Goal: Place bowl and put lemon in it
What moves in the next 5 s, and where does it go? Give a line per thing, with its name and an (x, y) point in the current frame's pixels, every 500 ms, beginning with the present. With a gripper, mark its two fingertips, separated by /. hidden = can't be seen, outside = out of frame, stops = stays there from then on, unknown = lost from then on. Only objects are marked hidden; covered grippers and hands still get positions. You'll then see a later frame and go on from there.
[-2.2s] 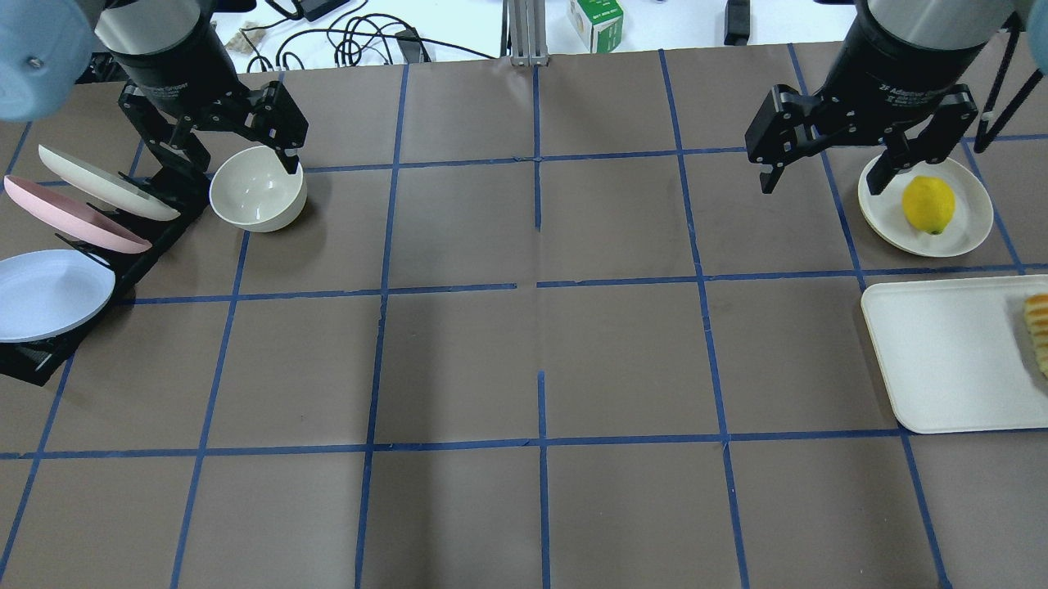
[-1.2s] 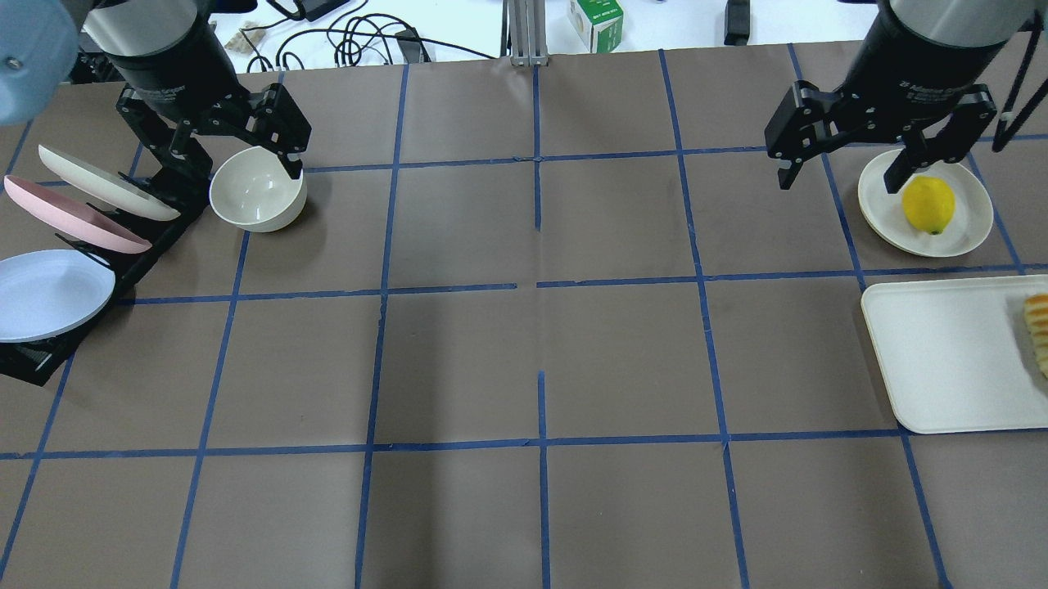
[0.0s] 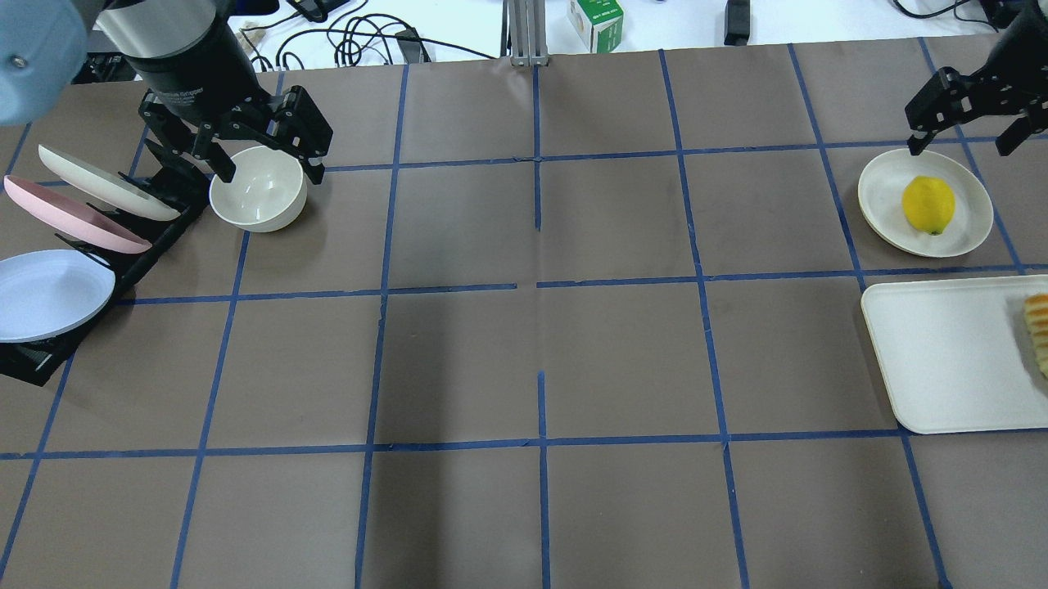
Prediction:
white bowl: (257, 188) (257, 188) (257, 188) (257, 188) (257, 188) (257, 188) (257, 188) (260, 188) (267, 187) (292, 171) (399, 179)
yellow lemon: (928, 205) (928, 205) (928, 205) (928, 205) (929, 205) (933, 204) (958, 189) (958, 171) (923, 154) (883, 149) (818, 151)
robot's left gripper: (236, 175)/(317, 177) (201, 153)/(270, 154) (174, 168)/(235, 167) (179, 184)/(236, 181) (178, 192)/(233, 188) (186, 194)/(238, 191) (200, 205)/(248, 202) (224, 207)/(237, 206) (231, 194)/(231, 194) (257, 177)/(257, 177) (347, 180)/(347, 180)
robot's right gripper: (915, 148)/(997, 148) (929, 139)/(1002, 131) (932, 169)/(999, 166) (917, 190)/(979, 188) (905, 204)/(963, 204) (918, 208)/(957, 208) (949, 196)/(992, 194) (942, 173)/(988, 175) (900, 156)/(950, 161) (857, 150)/(907, 158) (787, 148)/(838, 157)

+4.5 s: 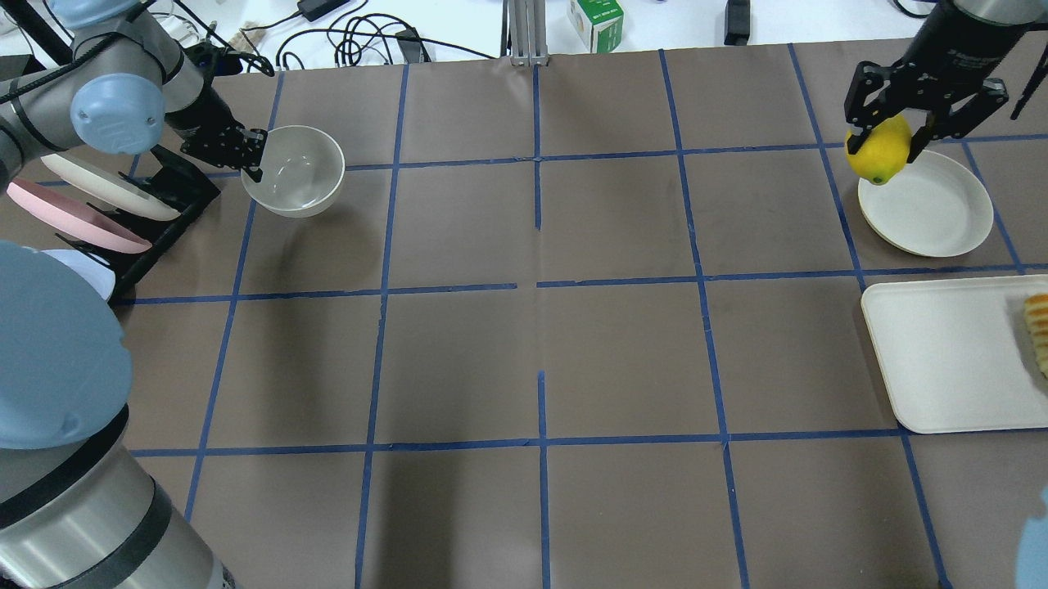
white bowl: (293, 170) (405, 179) (506, 197) (534, 229) (534, 247) (533, 257) stops
yellow lemon: (881, 149) (815, 151) (752, 160) (716, 165) (679, 170) (644, 182) (610, 199) (582, 221) (559, 246) (537, 270) (535, 275)
robot's left gripper: (259, 177)/(259, 177) (353, 181)/(353, 181) (469, 207)/(469, 207) (492, 240)/(492, 240) (492, 259)/(492, 259) (488, 264)/(494, 263) (439, 236)/(486, 226) (341, 198)/(400, 184) (259, 153)/(336, 143) (237, 143)/(320, 138) (233, 144)/(316, 140)
robot's right gripper: (853, 150)/(903, 158) (785, 148)/(835, 157) (723, 165)/(773, 173) (691, 169)/(739, 178) (664, 171)/(708, 179) (621, 185)/(664, 191) (589, 203)/(631, 208) (540, 231)/(580, 233) (521, 260)/(560, 262) (514, 268)/(557, 270) (523, 234)/(586, 238)

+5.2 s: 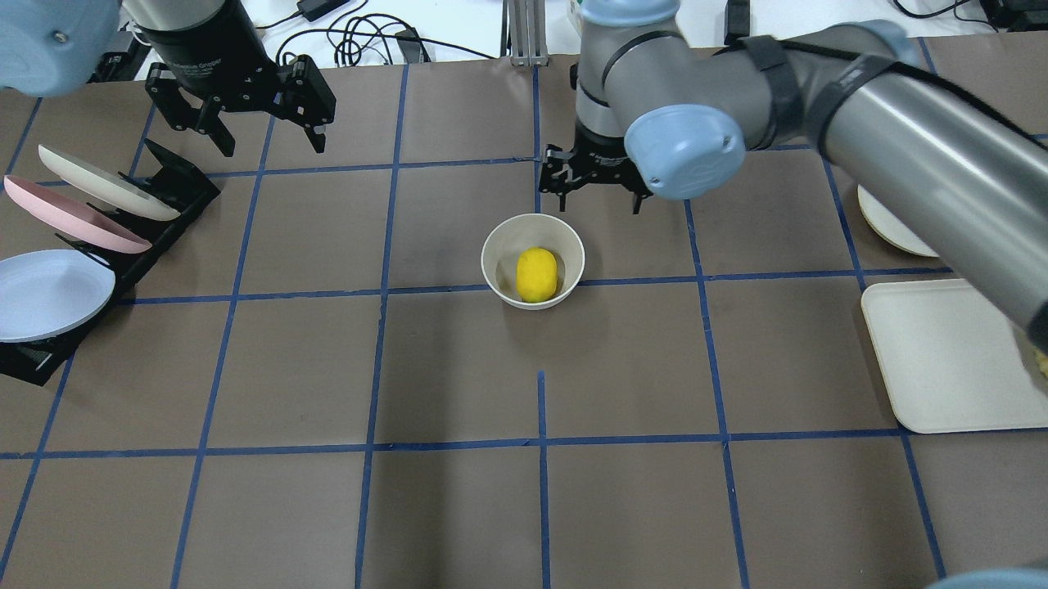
robot's right gripper: (567, 208)/(634, 210) (693, 181)/(776, 183) (747, 195)/(844, 200) (746, 201)/(843, 202) (744, 209)/(840, 210) (743, 210)/(839, 211) (745, 209)/(840, 211) stops

